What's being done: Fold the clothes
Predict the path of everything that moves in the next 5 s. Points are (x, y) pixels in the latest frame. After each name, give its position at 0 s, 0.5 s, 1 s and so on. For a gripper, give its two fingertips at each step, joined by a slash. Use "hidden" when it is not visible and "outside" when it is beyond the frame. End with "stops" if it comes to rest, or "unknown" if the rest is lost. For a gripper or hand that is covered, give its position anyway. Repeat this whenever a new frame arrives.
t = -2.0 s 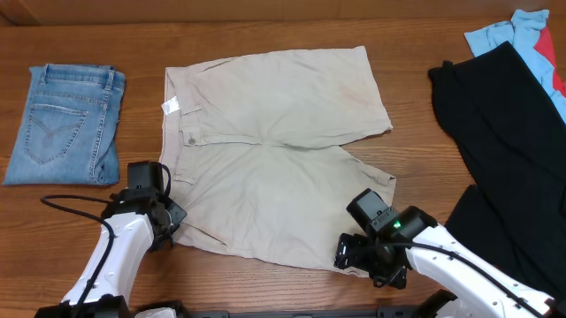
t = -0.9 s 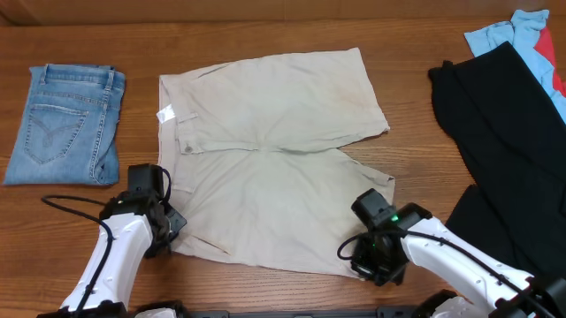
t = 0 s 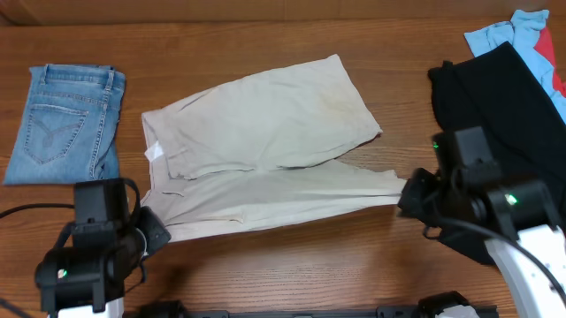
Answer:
beige shorts: (263, 153) (274, 155) (269, 153) (264, 151) (258, 149) (258, 149) stops
robot's left gripper: (147, 233)/(148, 232) (143, 234)/(144, 234) (151, 200)/(151, 199) (154, 179)/(155, 179) (140, 172)/(141, 171) (118, 187)/(141, 158) (108, 179)/(136, 143) (117, 148)/(145, 122) (112, 138)/(146, 116) (125, 143)/(162, 131) (130, 145)/(161, 137)
robot's right gripper: (408, 202)/(409, 202) (415, 156)/(416, 156) (376, 101)/(377, 101) (362, 74)/(363, 74) (342, 80)/(343, 80) (340, 78)/(341, 78) (335, 71)/(336, 71) (334, 67)/(335, 66) (331, 71)/(332, 71) stops

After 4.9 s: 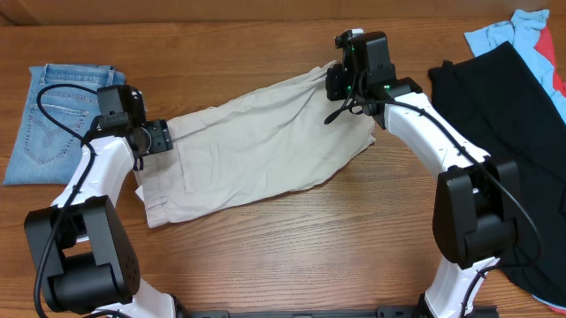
beige shorts: (256, 145) (256, 146) (256, 151) (255, 156) (255, 156) (254, 156) (253, 158) (253, 159) (255, 160) stops
robot's left gripper: (133, 144)/(163, 136) (144, 147)/(156, 144) (141, 169)/(144, 168) (137, 175)/(140, 173) (112, 188)/(151, 163) (144, 171)/(183, 151) (175, 188)/(215, 173) (181, 216)/(220, 201) (165, 187)/(201, 170) (148, 183)/(184, 164) (112, 183)/(147, 157)
robot's right gripper: (331, 75)/(332, 75) (331, 76)/(332, 76) (329, 77)/(329, 77) (324, 76)/(325, 76) (330, 69)/(360, 67) (349, 112)/(380, 113) (346, 132)/(371, 135) (358, 142)/(359, 142) (372, 182)/(373, 182) (371, 177)/(374, 178) (373, 174)/(377, 175)

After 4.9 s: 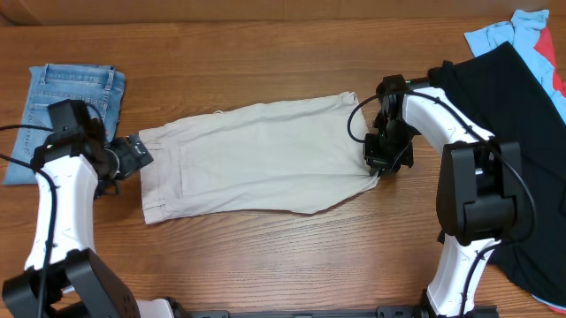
beige shorts: (259, 157) (259, 157) (261, 159) (255, 154) (220, 131) (210, 149) (206, 148) (202, 145) (207, 142) (218, 139) (230, 134)
robot's left gripper: (108, 182)/(145, 157) (136, 189)/(166, 165) (165, 173)/(170, 168) (148, 178)/(149, 178) (113, 148)/(114, 148) (104, 153)/(105, 153) (105, 150)/(106, 149) (103, 132)/(104, 131) (126, 118)/(127, 117) (142, 105)/(143, 104) (170, 99)/(171, 98)
robot's right gripper: (373, 174)/(377, 175) (373, 174)/(377, 175) (374, 175)/(378, 175) (375, 150)/(379, 151) (357, 110)/(360, 111) (375, 125)/(387, 125) (268, 103)/(269, 103) (219, 167)/(219, 167) (203, 182)/(204, 182) (209, 188)/(209, 188) (215, 187)/(216, 187)

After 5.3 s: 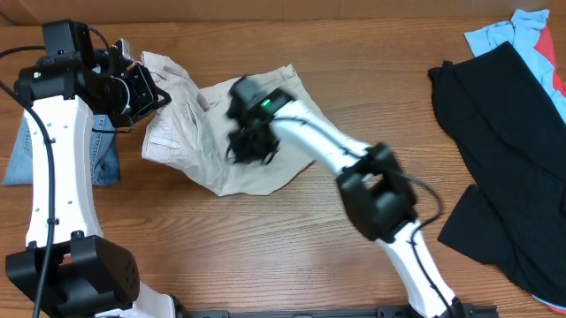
beige shorts: (237, 132) (239, 127) (240, 121) (237, 118) (234, 125) (237, 128) (243, 129) (253, 130) stops
robot's left gripper: (167, 100)/(168, 99) (162, 95)/(162, 94) (176, 83)/(177, 83) (197, 76)/(199, 75) (218, 79)/(221, 78) (227, 87)/(231, 85) (239, 90)/(244, 89) (273, 102)/(280, 101) (255, 109)/(263, 107) (190, 109)/(204, 105) (196, 130)/(209, 126)
robot's right gripper: (239, 158)/(242, 158) (317, 105)/(320, 106) (323, 134)/(325, 134) (298, 156)/(301, 156) (280, 179)/(283, 178) (314, 176)/(318, 176) (315, 174)/(321, 174) (315, 174)/(321, 174) (319, 173)/(326, 173) (305, 133)/(319, 133) (286, 163)/(301, 162)

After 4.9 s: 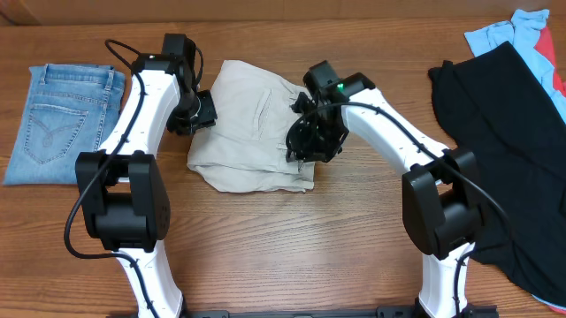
beige shorts: (255, 131) (255, 131) (255, 131) (255, 131) (270, 136) (275, 139) (282, 147) stops
robot's left gripper: (196, 130)/(210, 125) (201, 153)/(214, 148) (224, 161)/(228, 160) (232, 179)/(235, 179) (235, 173)/(239, 172) (235, 172)/(239, 172) (238, 164)/(243, 163) (232, 143)/(250, 140) (230, 140)/(248, 135) (234, 154)/(250, 148) (244, 159)/(247, 157)
robot's right gripper: (288, 161)/(303, 160) (284, 171)/(284, 171) (291, 167)/(291, 167) (290, 166)/(290, 166) (292, 177)/(293, 177) (300, 187)/(302, 187) (276, 206)/(281, 206) (279, 212)/(287, 211) (295, 184)/(310, 181) (326, 134)/(341, 132) (334, 134)/(349, 133)

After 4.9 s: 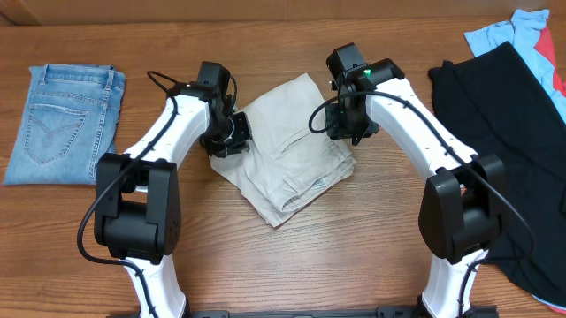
beige shorts: (282, 149) (285, 153) (285, 153) (284, 159) (268, 170) (257, 174) (254, 169) (251, 164) (250, 163) (252, 162) (260, 160)
robot's left gripper: (245, 151)/(248, 149) (217, 163)/(221, 161) (228, 161)/(241, 155) (244, 168)/(245, 168) (215, 167)/(215, 167) (198, 213)/(205, 211) (186, 217)/(212, 208) (182, 172)/(204, 162) (177, 152)/(205, 136) (190, 173)/(217, 151) (215, 155)/(231, 144)

